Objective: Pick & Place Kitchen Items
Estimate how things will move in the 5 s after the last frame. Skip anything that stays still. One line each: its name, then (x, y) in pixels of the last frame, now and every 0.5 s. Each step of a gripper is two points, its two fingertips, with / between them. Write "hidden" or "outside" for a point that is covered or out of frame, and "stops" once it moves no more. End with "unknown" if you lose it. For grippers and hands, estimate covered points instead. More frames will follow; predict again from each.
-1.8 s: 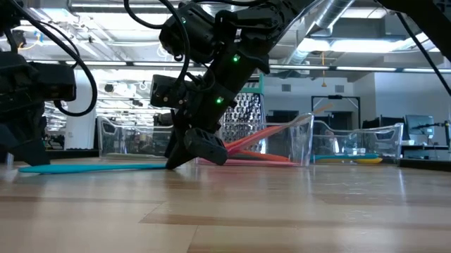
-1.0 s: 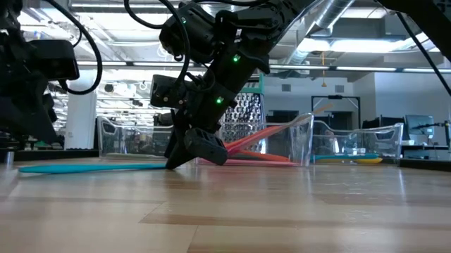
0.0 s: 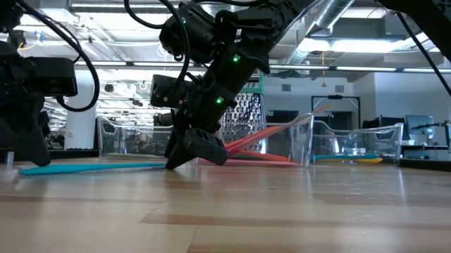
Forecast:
robot's left gripper: (46, 163)/(46, 163) (46, 168)/(46, 168) (45, 169)/(45, 169) (44, 169)/(44, 169) (44, 169)/(44, 169) (44, 169)/(44, 169) (45, 168)/(45, 168) (46, 167)/(46, 167) (31, 171)/(31, 171) (11, 179)/(10, 178) (25, 174)/(25, 174)
robot's right gripper: (169, 171)/(167, 161) (167, 170)/(166, 160) (163, 168)/(162, 158) (159, 165)/(158, 155) (157, 170)/(157, 159) (155, 179)/(154, 167) (154, 173)/(154, 173) (163, 166)/(163, 166) (154, 167)/(154, 167) (123, 138)/(123, 138) (141, 146)/(141, 146)

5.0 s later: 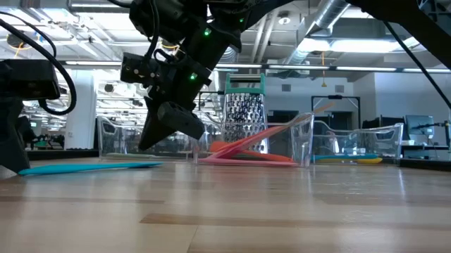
robot's left gripper: (25, 174)/(25, 174) (38, 146)/(38, 146) (33, 177)/(33, 177) (30, 181)/(30, 181) (26, 182)/(26, 182) (20, 183)/(20, 182) (21, 182)/(21, 182) (36, 171)/(36, 171) (35, 170)/(35, 170) (41, 154)/(41, 154) (81, 159)/(81, 159)
robot's right gripper: (141, 146)/(141, 146) (142, 145)/(142, 145) (144, 147)/(144, 147) (146, 147)/(145, 143) (146, 150)/(145, 141) (129, 133)/(129, 129) (129, 136)/(129, 136) (115, 136)/(115, 136) (151, 132)/(151, 132) (162, 134)/(162, 134) (210, 101)/(210, 101)

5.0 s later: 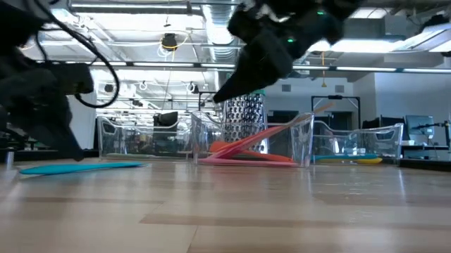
teal silicone spatula: (80, 168) (92, 168) (147, 167) (155, 169) (162, 171) (162, 171) (162, 171) (165, 168) (177, 163) (210, 148) (243, 134)
robot's left gripper: (81, 159)/(81, 159) (117, 167)/(117, 166) (192, 172)/(192, 171) (226, 163)/(226, 163) (224, 165)/(224, 165) (224, 165)/(224, 165) (224, 164)/(224, 164) (225, 164)/(225, 164) (225, 152)/(225, 151) (183, 99)/(183, 99) (160, 104)/(160, 104)
robot's right gripper: (210, 101)/(210, 101) (256, 86)/(256, 86) (272, 75)/(272, 75) (278, 87)/(278, 87) (260, 141)/(260, 141) (262, 142)/(258, 145) (257, 160)/(249, 172) (247, 155)/(243, 162) (251, 144)/(251, 144) (291, 63)/(291, 63) (284, 96)/(284, 96)

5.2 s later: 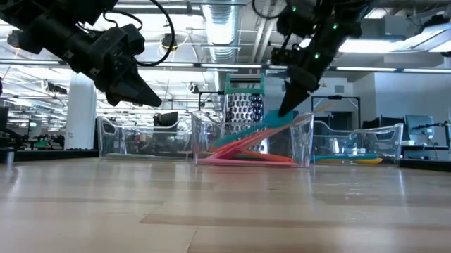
teal silicone spatula: (256, 128) (252, 142) (249, 148) stops
robot's left gripper: (160, 104)/(160, 104) (161, 103)/(161, 103) (156, 66)/(156, 66) (128, 36)/(127, 35) (113, 59)/(113, 59) (108, 58)/(108, 58) (104, 64)/(104, 64) (103, 64)/(103, 63) (103, 69)/(103, 69) stops
robot's right gripper: (280, 113)/(280, 113) (268, 93)/(270, 93) (302, 64)/(302, 64) (331, 41)/(331, 41) (347, 44)/(347, 44) (356, 50)/(356, 50) (361, 54)/(361, 54) (377, 59)/(377, 59) (384, 56)/(384, 56) stops

